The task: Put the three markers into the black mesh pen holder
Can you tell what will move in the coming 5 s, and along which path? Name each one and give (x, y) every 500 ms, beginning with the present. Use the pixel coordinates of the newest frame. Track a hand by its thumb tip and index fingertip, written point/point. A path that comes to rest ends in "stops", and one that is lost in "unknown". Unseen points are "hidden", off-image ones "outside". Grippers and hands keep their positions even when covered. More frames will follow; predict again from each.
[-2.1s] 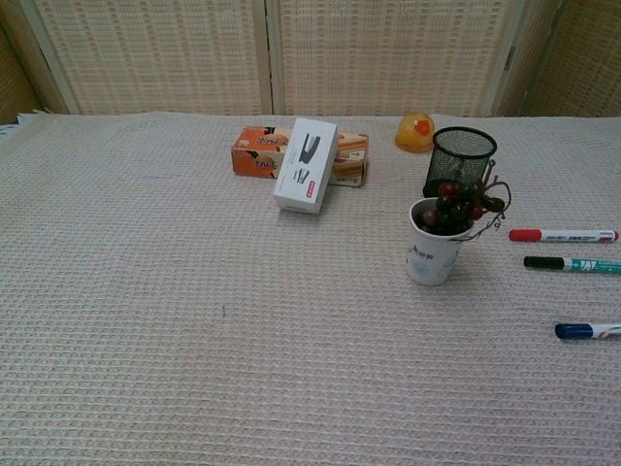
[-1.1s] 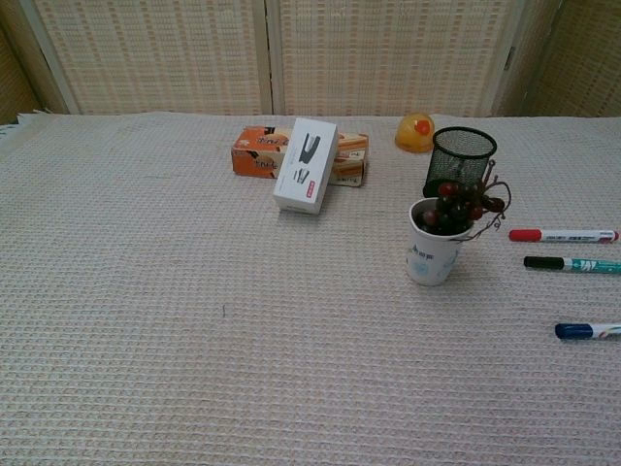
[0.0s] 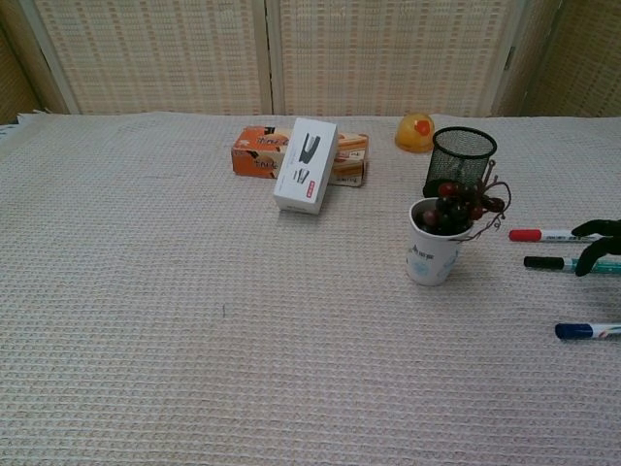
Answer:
white marker with blue cap: (604, 331) (604, 331) (605, 331) (606, 267) (593, 101) (545, 47) (488, 66) (459, 104) (457, 131) (452, 159) (455, 162)
five-fingered robot hand: (619, 303)/(579, 274) (601, 341)/(583, 311) (591, 342)/(594, 320) (590, 275)/(598, 255) (573, 103)/(589, 81) (519, 29)/(534, 8) (471, 50)/(485, 36) (443, 87)/(455, 75) (444, 110)/(451, 95) (451, 105)/(438, 81) (494, 111)/(469, 84)

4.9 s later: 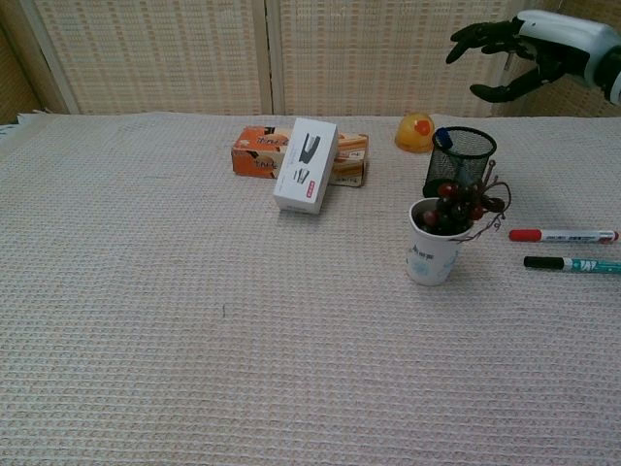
teal marker with black cap: (578, 265) (578, 265) (578, 265) (578, 265) (583, 266) (562, 199) (523, 72) (459, 77) (457, 122) (457, 138) (465, 147)
five-fingered robot hand: (473, 88)/(448, 61) (579, 201)/(554, 176) (591, 256)/(568, 235) (567, 268)/(548, 251) (569, 271)/(561, 263) (553, 196)/(543, 183) (528, 51)/(523, 36) (462, 62)/(460, 47) (454, 108)/(452, 96) (461, 114)/(451, 85) (485, 117)/(456, 75)

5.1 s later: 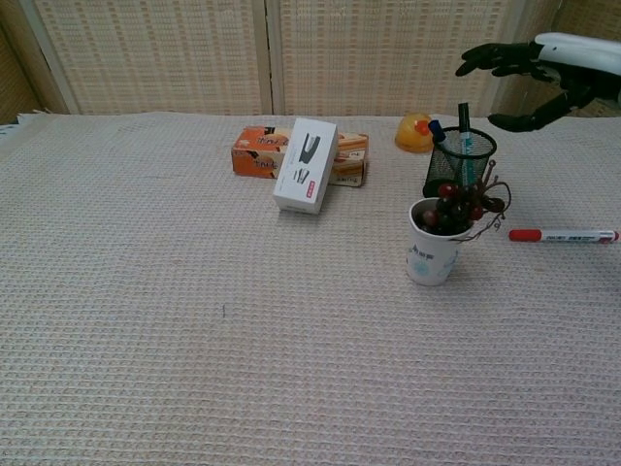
white marker with red cap: (564, 236) (564, 236) (564, 236) (564, 233) (520, 152) (466, 48) (451, 75) (463, 137) (456, 152) stops
five-fingered robot hand: (490, 118)/(458, 74) (616, 238)/(585, 212) (561, 239)/(544, 224) (545, 239)/(538, 226) (508, 146)/(504, 131) (464, 21)/(467, 6) (448, 63)/(449, 43) (462, 126)/(459, 106) (468, 119)/(448, 87) (515, 102)/(479, 35) (619, 155)/(580, 115)

